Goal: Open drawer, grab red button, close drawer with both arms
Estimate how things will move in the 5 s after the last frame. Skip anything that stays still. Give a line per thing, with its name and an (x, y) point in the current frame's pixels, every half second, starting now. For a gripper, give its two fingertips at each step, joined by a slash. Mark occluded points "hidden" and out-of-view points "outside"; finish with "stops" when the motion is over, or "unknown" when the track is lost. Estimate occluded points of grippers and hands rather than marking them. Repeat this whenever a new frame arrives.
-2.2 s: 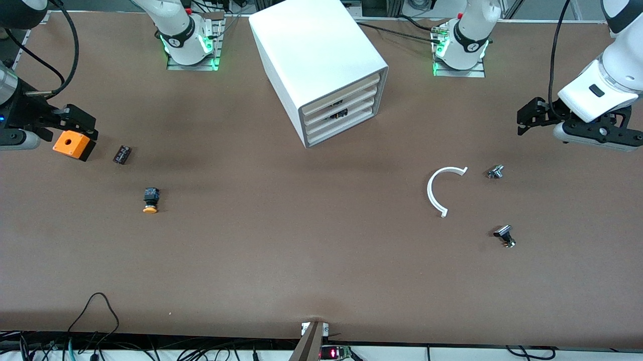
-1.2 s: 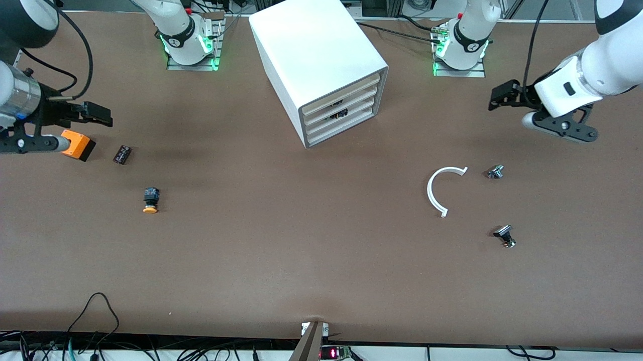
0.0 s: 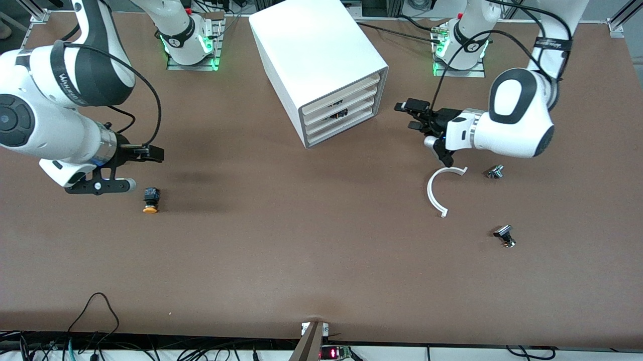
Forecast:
white drawer: (325, 66) (325, 66) (325, 66) (325, 66) (326, 67) (332, 80) (348, 108) (358, 127) stops
red push button: hidden hidden hidden hidden hidden (337, 110) (352, 132) (364, 150) (364, 154) (363, 154) (358, 157)
robot's left gripper: (396, 107)/(409, 124) (378, 104)/(384, 121) (361, 105)/(363, 120) (355, 100)/(356, 110) (354, 99)/(354, 102) (359, 107)/(359, 110) (378, 129)/(379, 132) (391, 147)/(391, 149) (398, 150)/(400, 160) (418, 148)/(426, 161) (437, 149)/(453, 158)
robot's right gripper: (124, 160)/(159, 159) (156, 163)/(190, 168) (185, 166)/(216, 177) (212, 164)/(239, 181) (244, 164)/(266, 188) (268, 161)/(285, 189) (309, 149)/(323, 177) (339, 140)/(354, 165) (353, 138)/(370, 160) (359, 140)/(374, 160) (363, 149)/(370, 158)

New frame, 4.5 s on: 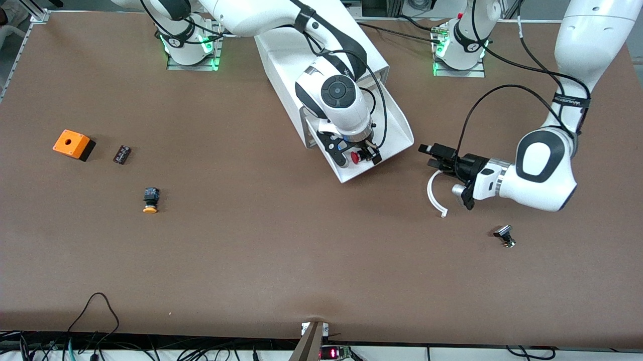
white drawer: (359, 128) (359, 128) (359, 128) (359, 128) (359, 128) (359, 128) (359, 128) (359, 128) (357, 126) (348, 113) (340, 98)
red push button: (363, 154) (358, 157) (336, 168) (294, 179) (238, 194) (198, 205) (179, 205) (183, 204) stops
robot's left gripper: (419, 148)/(427, 161) (438, 149)/(455, 157) (452, 141)/(485, 147) (463, 152)/(499, 156) (444, 177)/(478, 177) (424, 185)/(452, 177) (402, 185)/(428, 173) (385, 177)/(409, 164) (372, 168)/(397, 156) (362, 157)/(388, 147) (354, 143)/(380, 134)
robot's right gripper: (360, 141)/(374, 159) (363, 149)/(369, 159) (345, 160)/(353, 171) (296, 169)/(307, 176) (235, 185)/(249, 188) (194, 197)/(207, 197) (174, 198)/(186, 197) (180, 198)/(191, 197) (180, 198)/(193, 198) (160, 206)/(187, 203) (143, 195)/(172, 191)

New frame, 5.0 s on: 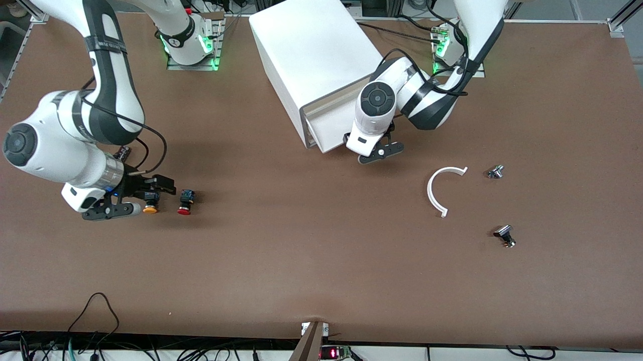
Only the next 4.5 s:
white drawer: (341, 98) (331, 78) (329, 73) (327, 69) stops
robot's left gripper: (354, 143)/(380, 134) (345, 130)/(371, 122) (341, 123)/(367, 115) (339, 120)/(365, 112) (338, 117)/(364, 109) (359, 128)/(388, 121) (401, 150)/(435, 147) (481, 158)/(519, 163) (528, 148)/(569, 156) (537, 139)/(578, 146)
robot's right gripper: (144, 196)/(173, 192) (124, 179)/(157, 178) (95, 149)/(130, 150) (87, 129)/(124, 130) (77, 126)/(117, 129) (71, 121)/(111, 124) stops

